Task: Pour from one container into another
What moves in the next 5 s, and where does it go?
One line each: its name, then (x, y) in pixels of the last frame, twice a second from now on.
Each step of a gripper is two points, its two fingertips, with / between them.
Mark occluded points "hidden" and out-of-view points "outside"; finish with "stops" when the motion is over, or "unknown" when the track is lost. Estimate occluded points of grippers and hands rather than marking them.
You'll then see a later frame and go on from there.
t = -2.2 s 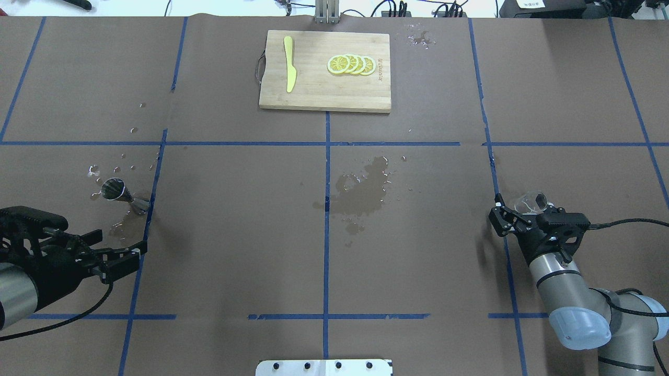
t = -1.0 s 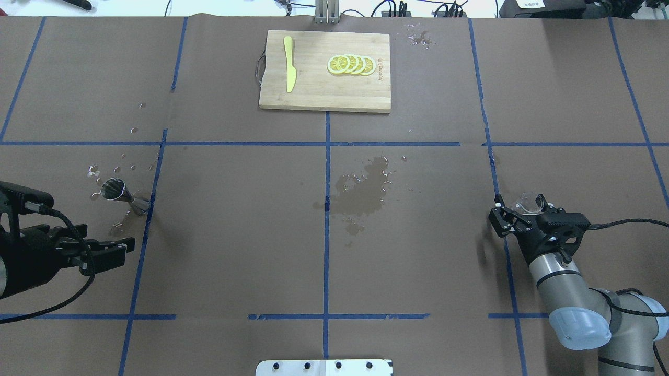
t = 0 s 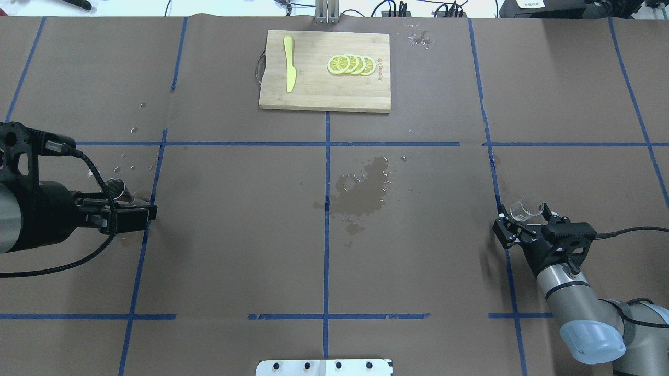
robot's left gripper: (110, 201)/(155, 213) (112, 197)/(159, 210) (102, 174)/(150, 190) (77, 118)/(129, 140) (46, 71)/(99, 100) outside/(12, 33) outside outside outside outside outside
robot's right gripper: (501, 206)/(539, 205) (511, 222)/(550, 219) (530, 242)/(570, 237) (547, 253)/(588, 247) (591, 222)/(633, 215) (636, 177)/outside (667, 122)/outside outside outside outside outside

